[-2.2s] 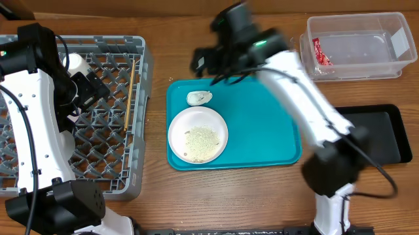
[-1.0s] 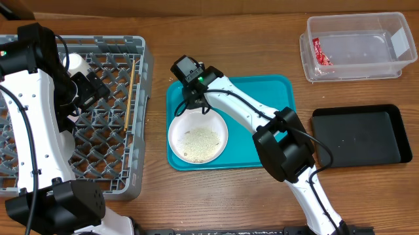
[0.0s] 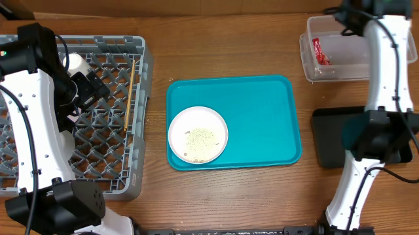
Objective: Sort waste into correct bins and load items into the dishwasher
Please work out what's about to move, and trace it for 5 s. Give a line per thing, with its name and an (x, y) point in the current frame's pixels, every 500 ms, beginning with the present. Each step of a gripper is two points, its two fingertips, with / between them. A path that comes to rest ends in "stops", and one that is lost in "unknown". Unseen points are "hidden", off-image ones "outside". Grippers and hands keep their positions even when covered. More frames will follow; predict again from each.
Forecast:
pale pink plate: (198, 134) (198, 134) (198, 134) (198, 134) (198, 134) (198, 134) (198, 134) (198, 134) (204, 137) (233, 123) (254, 112)
white rice: (201, 143) (201, 143) (201, 143) (201, 143) (201, 143) hidden hidden (201, 143) hidden hidden (251, 126)
robot's right gripper: (345, 15)/(358, 25) (325, 40)/(354, 57) (269, 53)/(300, 64) (177, 125)/(193, 119) (162, 155)/(174, 148) (174, 144)/(179, 142) (173, 151)/(180, 148) (176, 158)/(182, 154) (181, 155)/(182, 155) (204, 135)/(204, 135) (231, 117)/(237, 116)

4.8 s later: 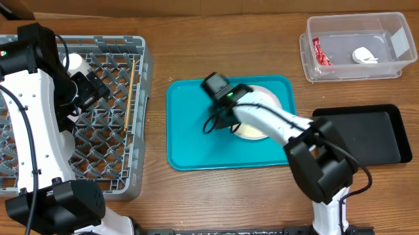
pale pink plate: (254, 112) (255, 112) (256, 111) (263, 112) (271, 114) (290, 113) (324, 108) (358, 102) (371, 103) (372, 105) (370, 108)
white rice: (251, 127) (252, 126) (254, 125) (259, 127) (265, 130) (283, 130) (318, 126) (353, 122) (363, 128) (364, 133) (364, 137)
robot's right gripper: (227, 119)/(228, 119) (223, 119)/(235, 116) (229, 118)/(229, 118) (241, 124)/(241, 124) (249, 124)/(249, 124) (253, 110)/(253, 110) (292, 97)/(293, 97) (342, 76)/(342, 76) (367, 75)/(368, 75) (378, 79)/(379, 79) (374, 86)/(374, 86)

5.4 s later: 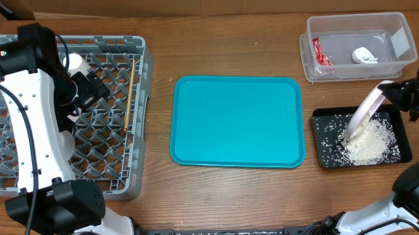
pale pink plate: (368, 110) (383, 113) (383, 115) (324, 114) (266, 112) (225, 113) (213, 117) stops
robot's left gripper: (78, 127)/(107, 101) (78, 127)/(107, 101) (78, 127)/(107, 101) (78, 127)/(107, 101) (78, 127)/(107, 101) (78, 127)/(107, 101) (78, 127)/(107, 101) (68, 117)/(98, 93) (121, 109)/(146, 86) (218, 112)/(243, 116) (228, 126)/(242, 129)
robot's right gripper: (379, 88)/(379, 88) (394, 91)/(394, 92) (417, 98)/(417, 98) (372, 84)/(372, 85) (242, 91)/(242, 91) (197, 110)/(212, 108) (240, 79)/(274, 87) (345, 71)/(376, 95) (359, 72)/(388, 99) stops

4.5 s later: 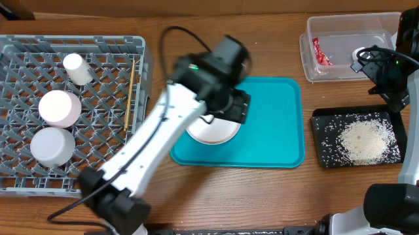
pale pink plate: (212, 117) (212, 117) (205, 126) (178, 83) (136, 56) (134, 66) (132, 67) (133, 66) (153, 91) (189, 105) (196, 106)
robot's left gripper: (218, 112)/(243, 116) (228, 126)/(242, 129) (232, 133)/(233, 133) (201, 69)/(201, 69) (144, 54)/(144, 54) (133, 63)/(133, 63) (132, 65)/(132, 65) (143, 67)/(144, 67) (134, 71)/(144, 68) (136, 73)/(143, 71) (196, 91)/(212, 96)

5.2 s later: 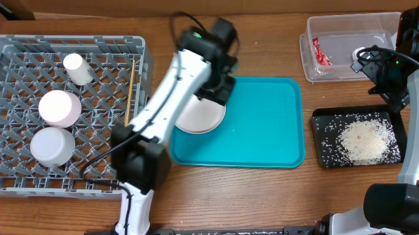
pale pink plate: (196, 106) (195, 107) (195, 106) (173, 74) (135, 54) (125, 61) (128, 72) (130, 82) stops
robot's left gripper: (213, 100)/(226, 104) (217, 114)/(225, 116) (220, 118)/(220, 118) (213, 71)/(213, 71) (138, 43)/(138, 43) (135, 57)/(135, 57) (134, 65)/(134, 65) (128, 79)/(130, 78) (103, 86)/(128, 71) (129, 107)/(163, 99) (123, 143)/(154, 133)

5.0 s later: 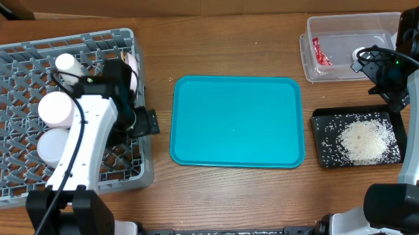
pale pink plate: (132, 84) (131, 73) (131, 73) (131, 75) (132, 78) (134, 82) (127, 81) (120, 76) (117, 72) stops
grey dishwasher rack: (66, 117) (66, 117) (66, 117) (66, 118) (65, 119) (67, 122) (60, 121) (57, 120) stops
robot's left gripper: (123, 143)/(154, 133) (132, 148)/(156, 139) (140, 153)/(152, 148) (143, 159)/(145, 159) (139, 168)/(141, 167) (139, 172)/(140, 171) (131, 167)/(134, 166) (130, 163)/(133, 162) (136, 153)/(138, 152) (121, 158)/(152, 148) (114, 140)/(149, 128)

